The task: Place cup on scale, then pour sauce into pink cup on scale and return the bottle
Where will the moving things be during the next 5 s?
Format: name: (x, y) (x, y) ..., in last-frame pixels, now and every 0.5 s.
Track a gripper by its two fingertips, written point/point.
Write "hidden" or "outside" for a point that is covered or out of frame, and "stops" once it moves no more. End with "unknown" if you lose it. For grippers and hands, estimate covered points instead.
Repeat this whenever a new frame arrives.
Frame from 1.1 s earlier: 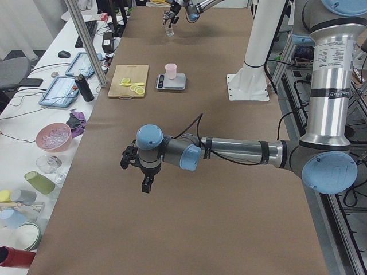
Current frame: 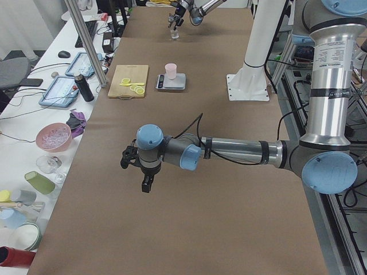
robot's right gripper: (174, 31)/(170, 29) (174, 33)/(169, 31) (173, 34)/(169, 31) (174, 34)/(169, 31) (175, 34)/(170, 31) (177, 33)/(171, 29) (181, 31)/(174, 28) (185, 26)/(179, 23) (185, 16)/(179, 15) (177, 11)/(175, 9) (169, 7)/(170, 5)

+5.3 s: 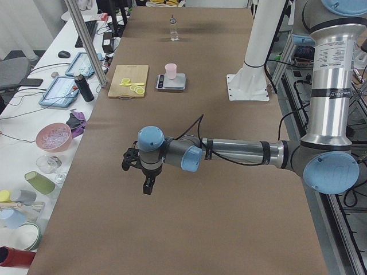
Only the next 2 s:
robot's right gripper: (166, 5)/(168, 3) (165, 4)/outside (165, 2)/outside (167, 3)/outside (172, 2)/outside

